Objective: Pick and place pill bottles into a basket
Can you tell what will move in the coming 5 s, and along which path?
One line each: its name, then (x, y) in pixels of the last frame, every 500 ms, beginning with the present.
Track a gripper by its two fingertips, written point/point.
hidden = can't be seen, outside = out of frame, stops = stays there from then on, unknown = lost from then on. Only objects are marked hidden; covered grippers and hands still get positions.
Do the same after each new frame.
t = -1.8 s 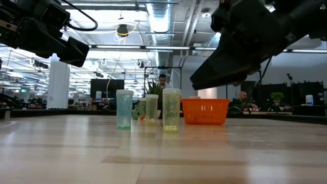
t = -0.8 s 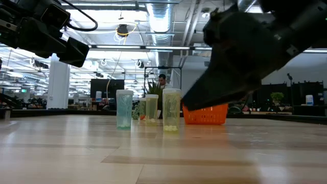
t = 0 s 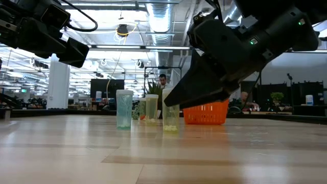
large yellow pill bottle: (171, 110) (171, 110) (169, 98) (181, 70) (194, 71) hidden hidden hidden hidden hidden hidden
robot's left gripper: (81, 57)/(66, 51) (81, 57)/(66, 51) (81, 57)/(66, 51) (79, 60)/(64, 54) (80, 60)/(64, 53) (80, 60)/(64, 53) (79, 60)/(63, 53) (79, 60)/(64, 53) (79, 60)/(64, 53) (81, 63)/(68, 55) (100, 61)/(91, 55)
robot's right gripper: (167, 103)/(173, 106) (165, 100)/(170, 103) (165, 95)/(169, 98) (175, 61)/(178, 64) (195, 58)/(197, 59) (193, 90)/(196, 89) (188, 100)/(192, 99) (188, 100)/(192, 99) (189, 101)/(194, 100) (200, 69)/(203, 70) (217, 41)/(219, 43)

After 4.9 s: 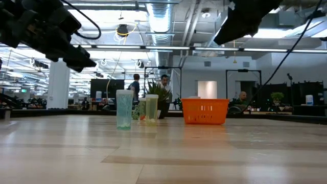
robot's left gripper: (96, 65)/(87, 58) (115, 71)/(108, 69) (130, 84)/(122, 81) (134, 79)/(129, 76) (138, 74)/(132, 71) (145, 85)/(141, 83) (146, 96)/(142, 96) stops
robot's right gripper: (215, 42)/(217, 44) (220, 43)/(222, 42) (219, 44)/(222, 43) (219, 45)/(222, 45) (219, 49)/(222, 49) stops

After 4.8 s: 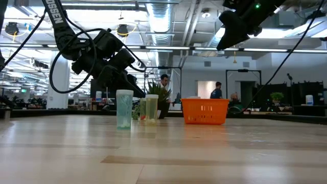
pill bottle with orange pills: (144, 110) (144, 110) (144, 110) (144, 110) (144, 110) (144, 110) (144, 110) (145, 110) (145, 110) (145, 110) (146, 100)
robot's left gripper: (146, 98)/(142, 97) (146, 97)/(142, 96) (147, 96)/(143, 96) (148, 96)/(144, 97) (147, 98)/(144, 99) (149, 96)/(146, 97) (153, 119)/(151, 120) (155, 117)/(152, 118) (155, 117)/(152, 118) (155, 118)/(153, 118) (155, 112)/(154, 112)

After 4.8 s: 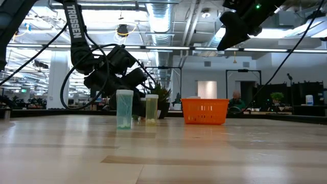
pill bottle with orange pills: (145, 110) (148, 84) (167, 59) (185, 64) (196, 64) (196, 65) (196, 63) (197, 58) (201, 64) (205, 73) hidden
robot's left gripper: (154, 118)/(153, 118) (159, 92)/(158, 92) (179, 66)/(178, 65) (198, 63)/(198, 61) (209, 66)/(209, 66) (206, 70)/(207, 70) (207, 66)/(208, 66) (208, 61)/(209, 60) (209, 63)/(210, 62) (217, 75)/(218, 75) (214, 81)/(216, 80)
robot's right gripper: (218, 50)/(222, 49) (218, 50)/(222, 49) (219, 51)/(222, 50) (224, 54)/(227, 52) (226, 35)/(224, 37) (226, 44)/(223, 46) (227, 43)/(225, 47) (228, 38)/(225, 41) stops

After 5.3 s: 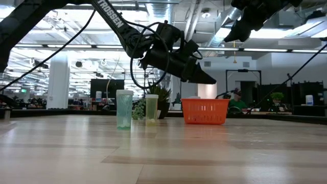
robot's left gripper: (213, 82)/(215, 82) (215, 79)/(217, 79) (200, 66)/(200, 65) (173, 27)/(175, 21) (137, 31)/(135, 23) (123, 42)/(118, 35) (124, 65)/(121, 59) (114, 84)/(105, 77) (110, 100)/(102, 97) (110, 103)/(100, 100) (118, 100)/(107, 97)
robot's right gripper: (228, 38)/(225, 41) (228, 38)/(225, 41) (228, 38)/(226, 42) (228, 38)/(225, 42) (223, 36)/(222, 40) (215, 44)/(215, 49) (225, 47)/(226, 51) (235, 38)/(235, 44) (240, 36)/(239, 42) stops

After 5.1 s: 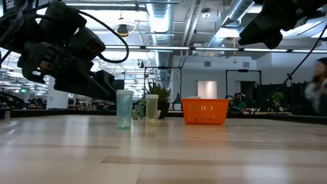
teal pill bottle: (124, 109) (124, 109) (124, 109) (125, 109) (125, 108) (129, 94) (136, 59) (151, 35) (169, 25) (175, 27) (176, 28)
robot's left gripper: (119, 100)/(108, 98) (128, 117)/(117, 115) (137, 107)/(126, 106) (139, 105)/(127, 103) (137, 102)/(129, 101) (139, 95)/(132, 93) (144, 49)/(137, 44) (164, 25)/(159, 18) (180, 14)/(178, 8) (181, 21)/(181, 16) (182, 20)/(181, 15)
robot's right gripper: (241, 37)/(239, 43) (241, 37)/(240, 43) (241, 37)/(240, 43) (241, 37)/(240, 43) (241, 36)/(240, 42) (238, 34)/(237, 40) (229, 32)/(229, 38) (209, 46)/(212, 51) (200, 39)/(200, 47) (173, 33)/(176, 41) (164, 25)/(168, 33)

